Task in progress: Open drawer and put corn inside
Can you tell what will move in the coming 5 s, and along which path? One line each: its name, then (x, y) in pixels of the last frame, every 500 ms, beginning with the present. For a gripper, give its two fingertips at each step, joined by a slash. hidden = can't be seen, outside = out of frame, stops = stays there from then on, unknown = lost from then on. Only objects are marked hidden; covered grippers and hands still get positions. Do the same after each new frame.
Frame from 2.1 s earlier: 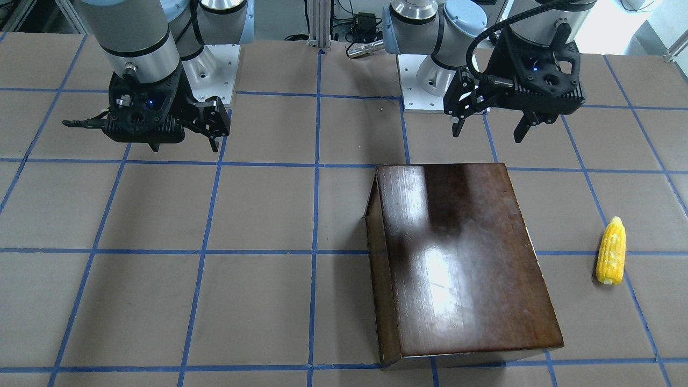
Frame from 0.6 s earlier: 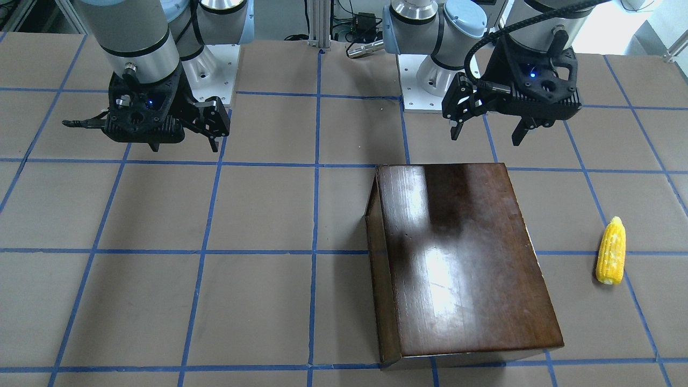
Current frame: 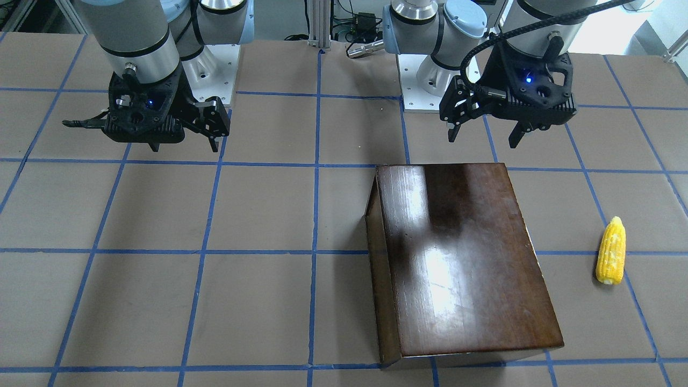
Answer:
robot's left gripper: (508, 145)/(452, 140) (534, 160)/(479, 155) (604, 203)/(549, 201) (629, 245)/(579, 242) (620, 262)/(575, 257) (604, 264)/(565, 259) (586, 263)/(550, 257) (574, 259)/(539, 252) (563, 256)/(530, 250) (558, 256)/(526, 252) (556, 257)/(524, 254)

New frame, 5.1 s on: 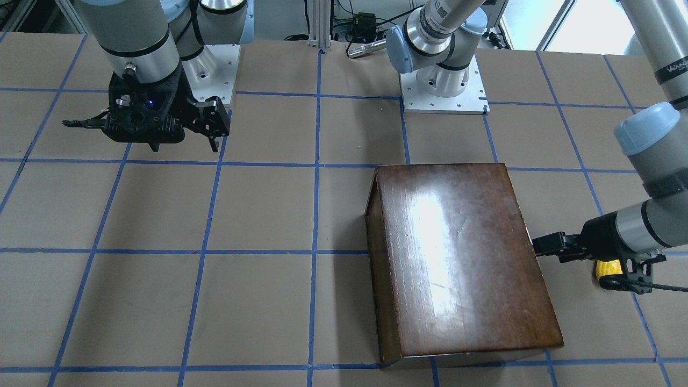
wooden drawer: hidden hidden (525, 258) (531, 258) (542, 258) (550, 257) (557, 257) (563, 257) stops
robot's left gripper: (556, 258)/(524, 255) (562, 260)/(530, 259) (577, 259)/(546, 259) (588, 257)/(558, 258) (597, 257)/(566, 258) (607, 256)/(576, 257) (617, 255)/(586, 255) (627, 255)/(594, 254) (647, 257)/(610, 254) (657, 261)/(619, 251) (638, 262)/(602, 248)

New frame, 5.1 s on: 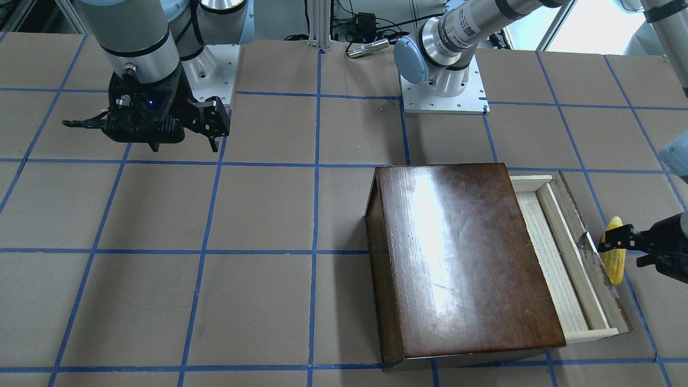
yellow corn cob: (611, 252) (611, 252) (611, 252) (612, 252) (615, 251) (628, 245) (642, 240) (636, 238) (596, 243) (569, 245) (558, 244)
robot's left gripper: (636, 262)/(601, 249) (627, 264)/(593, 251) (625, 266)/(592, 255) (615, 265)/(598, 259) (613, 263)/(603, 260) (630, 263)/(619, 259) (662, 256)/(649, 253) (641, 254)/(627, 252) (592, 261)/(578, 262) (566, 258)/(555, 260) (561, 256)/(548, 258)

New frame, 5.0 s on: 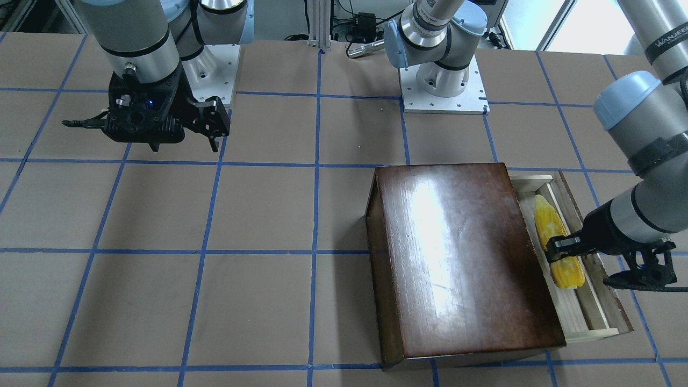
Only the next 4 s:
robot's left gripper: (561, 256)/(548, 258) (575, 254)/(547, 258) (598, 246)/(557, 253) (613, 219)/(565, 224) (547, 182)/(491, 182) (490, 136)/(435, 134) (489, 141)/(436, 140) (496, 146)/(442, 146) (497, 145)/(442, 145)

